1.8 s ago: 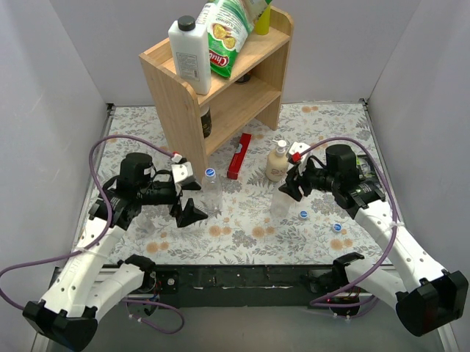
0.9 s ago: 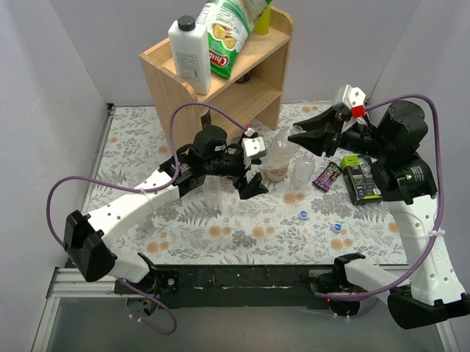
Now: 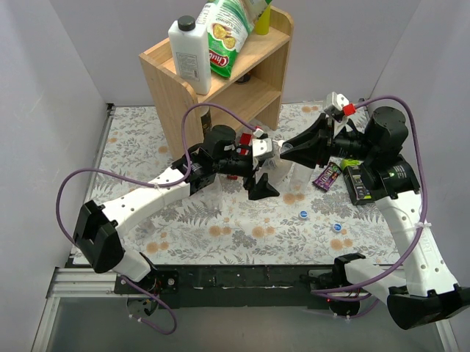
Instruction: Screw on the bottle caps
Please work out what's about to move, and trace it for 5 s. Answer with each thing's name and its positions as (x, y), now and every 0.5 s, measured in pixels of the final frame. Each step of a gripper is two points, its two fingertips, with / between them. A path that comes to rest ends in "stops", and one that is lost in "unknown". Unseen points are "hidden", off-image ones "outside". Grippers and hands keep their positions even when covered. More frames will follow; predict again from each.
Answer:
clear plastic bottle: (275, 165) (278, 161) (281, 158) (269, 167) (252, 183) (251, 183) (252, 183) (252, 183) (252, 181) (255, 185) (255, 185)
blue bottle cap: (303, 215) (303, 215) (303, 215) (303, 215) (303, 215) (303, 215) hidden hidden hidden (297, 177) (287, 177)
robot's left gripper: (277, 169)/(280, 194) (282, 169)/(284, 192) (282, 171)/(283, 185) (266, 180)/(268, 195) (249, 184)/(250, 201) (247, 184)/(247, 201) (247, 184)/(248, 201) (247, 184)/(248, 200) (248, 182)/(249, 198) (249, 186)/(249, 202) (251, 185)/(250, 202)
robot's right gripper: (281, 151)/(282, 144) (282, 147)/(284, 141) (288, 141)/(290, 135) (302, 147)/(313, 126) (307, 214)/(308, 198) (308, 225)/(303, 207) (305, 222)/(301, 210) (303, 220)/(300, 211) (304, 220)/(302, 213) (295, 182)/(294, 172) (285, 178)/(285, 168)

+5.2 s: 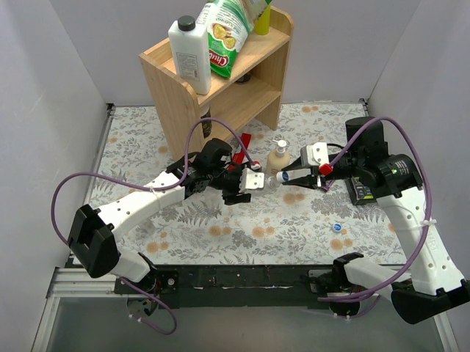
clear plastic bottle: (256, 185) (256, 185) (254, 187) (254, 188) (253, 189) (251, 190) (249, 189) (249, 186) (249, 184) (254, 180) (260, 177)
blue bottle cap: (283, 177) (279, 182) (278, 183) (277, 184) hidden hidden (271, 182) hidden hidden hidden hidden
robot's left gripper: (252, 185)/(250, 201) (251, 184)/(250, 200) (250, 186)/(249, 203) (251, 189)/(251, 206) (252, 191)/(252, 207) (253, 190)/(253, 207) (251, 189)/(252, 205) (249, 185)/(252, 201) (248, 184)/(252, 199) (255, 180)/(259, 195) (262, 185)/(266, 200)
robot's right gripper: (282, 181)/(281, 171) (276, 187)/(274, 177) (277, 186)/(275, 176) (275, 189)/(273, 179) (274, 190)/(271, 180) (273, 188)/(271, 179) (269, 187)/(268, 178) (266, 182)/(268, 175) (265, 177)/(268, 170) (269, 180)/(275, 168) (283, 189)/(292, 165)

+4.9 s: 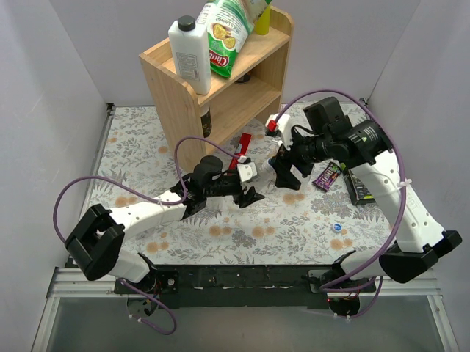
clear plastic bottle: (258, 177) (266, 176) (251, 178) (228, 209) (226, 217) (225, 218) (225, 218) (225, 218) (226, 219) (226, 217) (224, 213)
blue bottle cap: hidden (274, 161) (261, 162) (237, 194) (236, 206) (238, 208) (239, 209) hidden hidden hidden hidden
robot's left gripper: (260, 181)/(265, 196) (266, 188)/(270, 202) (255, 187)/(257, 203) (233, 215)/(234, 232) (227, 221)/(227, 237) (227, 221)/(228, 237) (228, 220)/(228, 236) (229, 221)/(229, 238) (227, 222)/(227, 238) (225, 219)/(226, 235) (219, 216)/(222, 230)
robot's right gripper: (276, 183)/(286, 161) (285, 177)/(292, 147) (266, 140)/(267, 111) (244, 160)/(240, 132) (258, 208)/(245, 185) (251, 215)/(237, 198) (245, 216)/(234, 203) (241, 215)/(234, 207) (241, 214)/(234, 207) (243, 214)/(237, 207) (238, 205)/(235, 197)

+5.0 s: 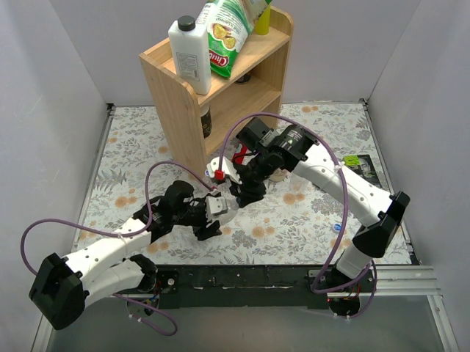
blue bottle cap: hidden (231, 194) hidden hidden hidden hidden (238, 208) hidden hidden hidden hidden
robot's right gripper: (239, 206)/(236, 199) (231, 199)/(229, 191) (231, 198)/(232, 192) (231, 198)/(233, 193) (232, 199)/(234, 193) (231, 201)/(236, 183) (254, 215)/(244, 191) (244, 216)/(231, 197) (238, 214)/(232, 206) (231, 196)/(231, 190) (239, 187)/(236, 164)

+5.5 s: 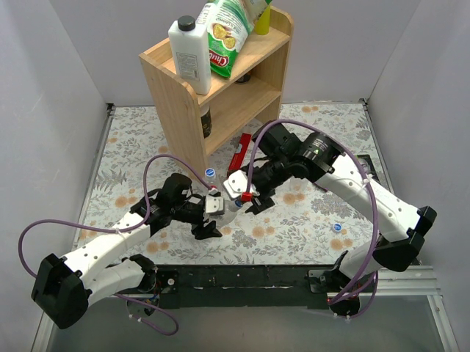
robot's right gripper: (244, 212)/(232, 192) (238, 210)/(232, 203) (231, 195)/(231, 189) (240, 191)/(235, 167) (244, 217)/(231, 197) (234, 209)/(233, 207) (234, 192)/(234, 192) (252, 212)/(243, 191) (246, 218)/(236, 200) (241, 216)/(235, 208) (236, 206)/(235, 199)

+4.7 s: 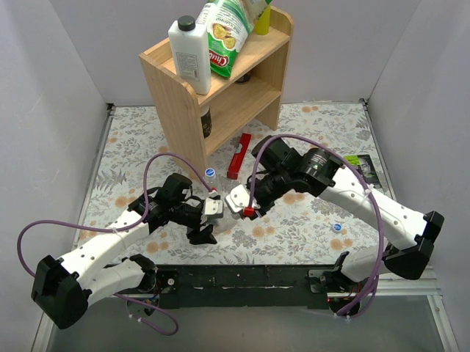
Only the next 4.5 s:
clear plastic bottle: (225, 219) (223, 215) (222, 219) (222, 221) (222, 219) (221, 213) (219, 208) (222, 206) (223, 203) (223, 201)
blue bottle cap: hidden hidden (238, 211) (239, 213) hidden hidden (229, 193) (233, 190) (234, 185) (233, 183)
robot's left gripper: (218, 227)/(218, 242) (214, 222)/(216, 236) (214, 227)/(213, 242) (216, 228)/(214, 243) (217, 228)/(215, 242) (214, 222)/(217, 235) (218, 218)/(219, 233) (222, 218)/(223, 232) (224, 217)/(225, 231) (224, 205)/(228, 218)
robot's right gripper: (240, 217)/(235, 209) (236, 203)/(236, 197) (247, 210)/(237, 185) (243, 220)/(231, 203) (239, 217)/(233, 209) (232, 197)/(232, 194) (245, 200)/(238, 176) (235, 195)/(228, 176) (230, 198)/(224, 185) (224, 178)/(224, 171)

